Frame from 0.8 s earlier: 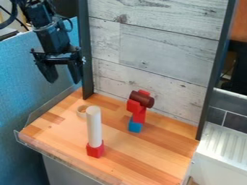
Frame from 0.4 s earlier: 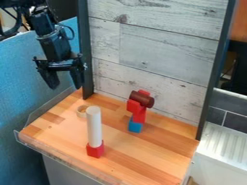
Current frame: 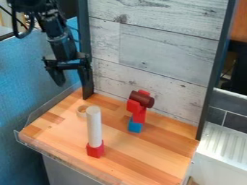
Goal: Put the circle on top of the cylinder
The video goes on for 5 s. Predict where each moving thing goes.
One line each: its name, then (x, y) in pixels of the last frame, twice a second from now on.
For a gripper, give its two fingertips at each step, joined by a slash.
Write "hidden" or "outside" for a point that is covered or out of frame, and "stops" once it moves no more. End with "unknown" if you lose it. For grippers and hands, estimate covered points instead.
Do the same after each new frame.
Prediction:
beige ring: (83, 112) (83, 112) (83, 112) (83, 112) (83, 112) (83, 112) (85, 111) (87, 90) (83, 72) (85, 76) (89, 94)
gripper: (61, 86)/(85, 85) (71, 94)/(94, 94) (69, 102)/(91, 102) (66, 110)/(89, 110) (69, 112)/(92, 110) (74, 112)/(96, 110) (77, 114)/(95, 111) (78, 94)/(96, 91) (74, 78)/(94, 73) (75, 81)/(96, 78) (78, 97)/(101, 99)

